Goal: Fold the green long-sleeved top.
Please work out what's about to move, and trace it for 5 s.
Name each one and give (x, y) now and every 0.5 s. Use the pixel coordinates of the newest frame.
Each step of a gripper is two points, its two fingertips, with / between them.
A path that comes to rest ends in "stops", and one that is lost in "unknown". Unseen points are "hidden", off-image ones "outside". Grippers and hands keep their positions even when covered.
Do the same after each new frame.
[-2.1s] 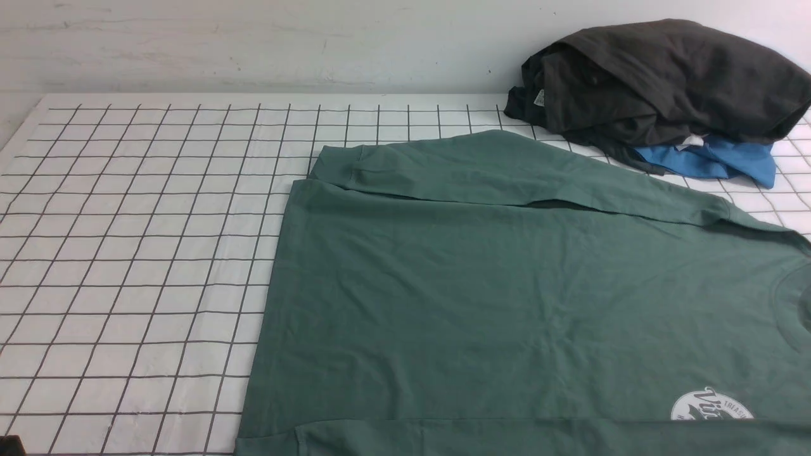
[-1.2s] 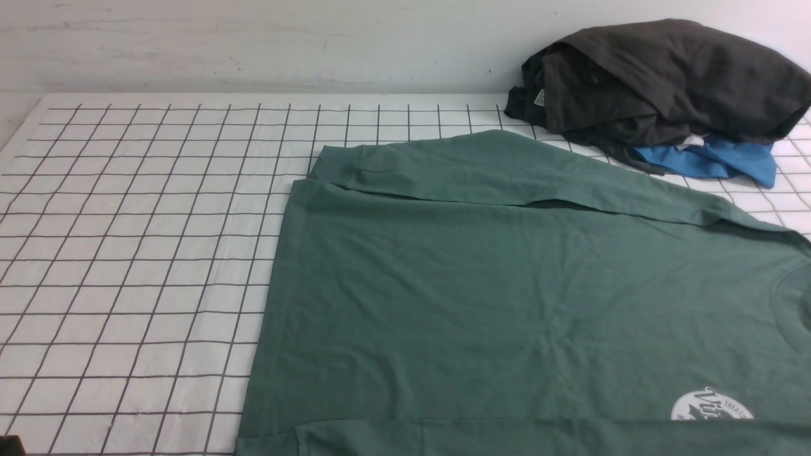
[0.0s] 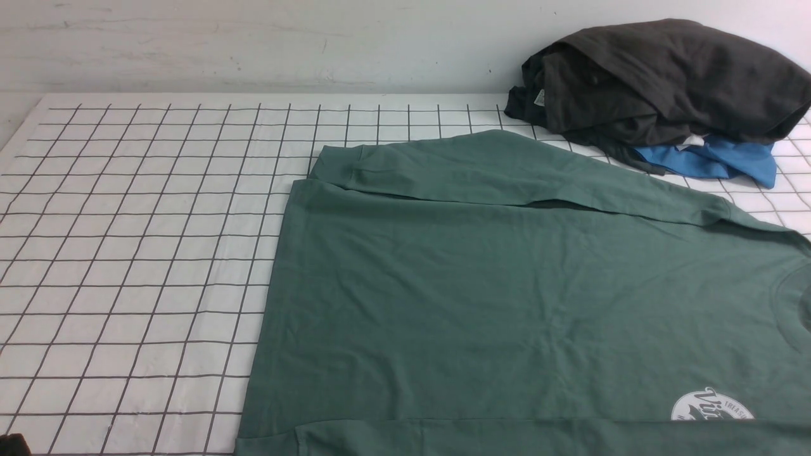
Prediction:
robot's left gripper: (17, 452)/(17, 452) (76, 436)/(76, 436) (17, 378)/(17, 378) (24, 389)/(24, 389) (199, 455)/outside (260, 416)/outside (270, 449)/outside outside (288, 394)/(290, 397) (299, 240)/(301, 241) (277, 239)/(306, 253)
robot's right gripper: outside outside outside outside (771, 447)/(771, 447) (762, 423)/(762, 423) (761, 421)/(761, 421) (761, 421)/(761, 421) (760, 419)/(760, 419) (781, 402)/(781, 402) (808, 382)/(808, 382)

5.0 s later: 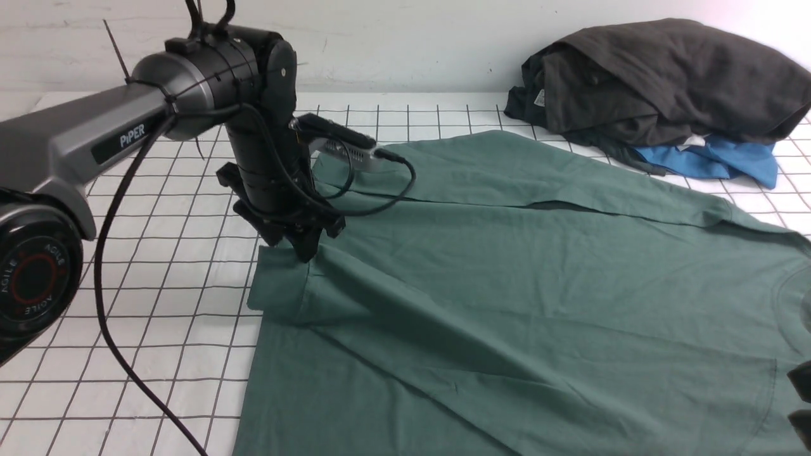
green long-sleeved top: (535, 314) (535, 314) (535, 314) (534, 313) (534, 312) (530, 318) (528, 329) stops
robot's left gripper: (281, 247)/(305, 260) (272, 161)/(315, 166) (298, 164)/(337, 161) (322, 165)/(353, 162) (340, 139)/(340, 139) (297, 110)/(298, 110) (258, 313)/(259, 313) (244, 360)/(283, 376) outside outside outside
robot's right gripper: (808, 385)/(809, 385) (755, 246)/(755, 246) (730, 250)/(730, 250) (731, 251)/(731, 251) (731, 250)/(731, 250) (733, 243)/(733, 243) (743, 260)/(743, 260) (714, 326)/(714, 326) outside stops

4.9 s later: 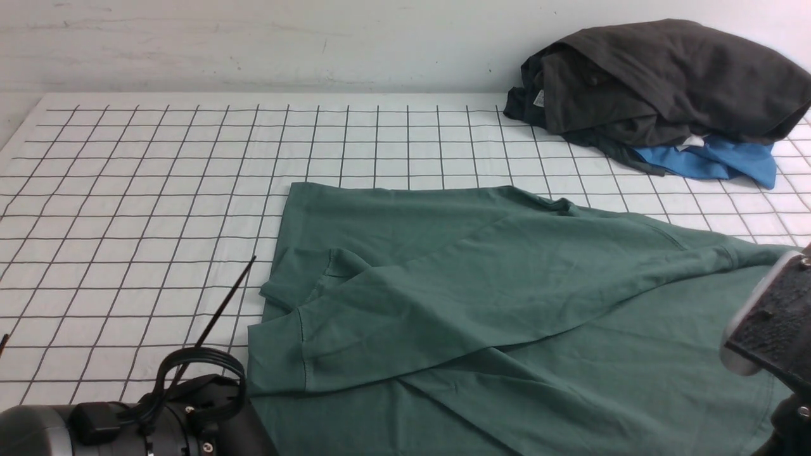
green long-sleeved top: (527, 332) (527, 332) (527, 332) (527, 332) (497, 345) (490, 347) (489, 347) (489, 345) (469, 323) (463, 289) (475, 280)
robot's left gripper: outside outside outside outside outside outside outside outside (155, 360)/(156, 362) (222, 195)/(223, 196) (241, 197)/(243, 198)
robot's right gripper: outside outside outside outside outside outside outside outside (715, 320)/(716, 317) (666, 235)/(668, 234) (634, 236)/(635, 235)

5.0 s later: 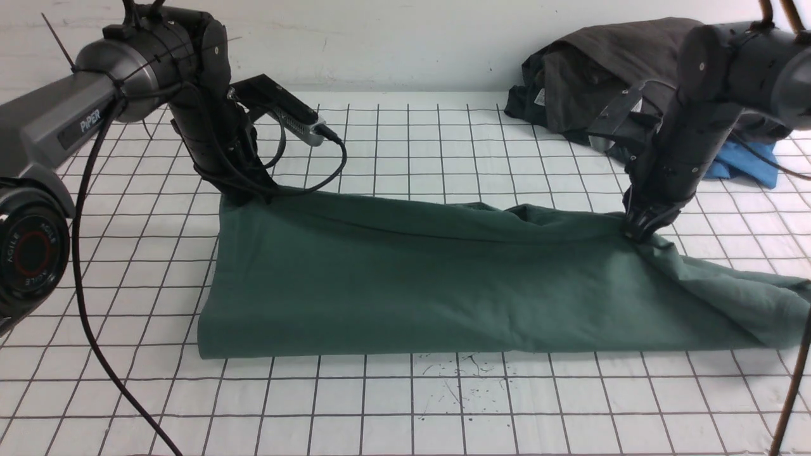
robot's left gripper: (241, 197)/(243, 198) (236, 192)/(252, 204) (226, 136)/(250, 147) (284, 159)/(284, 159) (284, 159)/(284, 159) (281, 159)/(281, 159) (275, 159)/(275, 159) (275, 159)/(275, 159) (303, 170)/(303, 170) (323, 249)/(323, 249) (282, 292)/(282, 292)
robot's right gripper: (634, 236)/(635, 235) (639, 233)/(650, 224) (664, 184)/(703, 168) (732, 313)/(763, 302) (779, 211)/outside (514, 274)/(524, 267) (481, 196)/(491, 192) (536, 132)/(547, 128) (704, 201)/(718, 198) (773, 333)/(803, 335) (799, 269)/outside

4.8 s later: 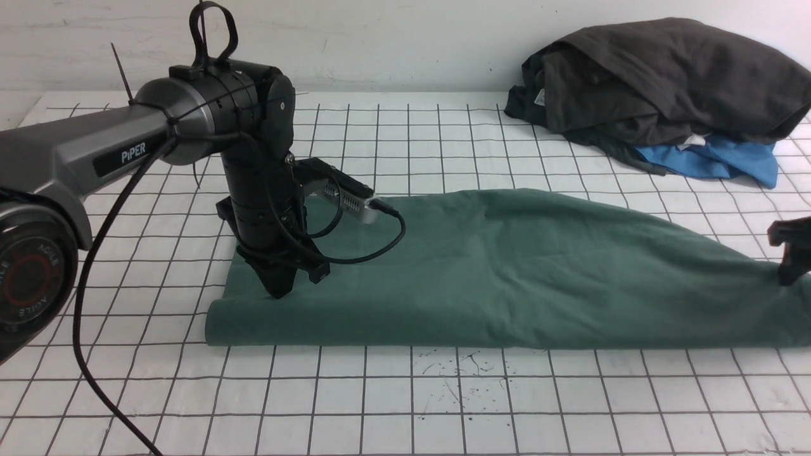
green long-sleeved top: (487, 274) (487, 274) (487, 274) (509, 257) (477, 259) (408, 276) stops
robot's left gripper: (283, 293)/(283, 293) (281, 292)/(281, 292) (281, 292)/(281, 292) (238, 209)/(238, 209) (150, 93)/(150, 93) (92, 40)/(92, 40) (40, 33)/(40, 33) (40, 160)/(40, 160) outside outside outside
robot's right gripper: (791, 281)/outside (797, 294)/outside (790, 296)/(810, 299) outside (449, 125)/(456, 122) (291, 254)/(298, 251) (288, 246)/(329, 224) (313, 329)/(314, 328) (314, 247)/(314, 247) (461, 131)/(461, 131) (747, 158)/(747, 158)

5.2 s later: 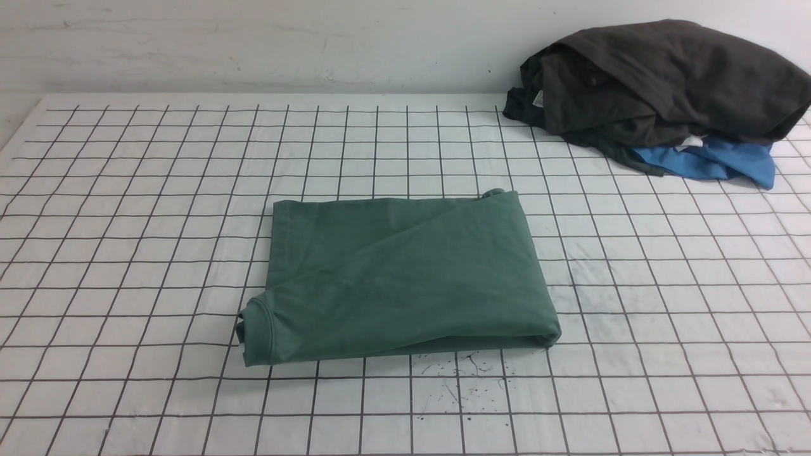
robot's left gripper: outside outside outside outside outside outside (2, 443)/(2, 443) outside stops

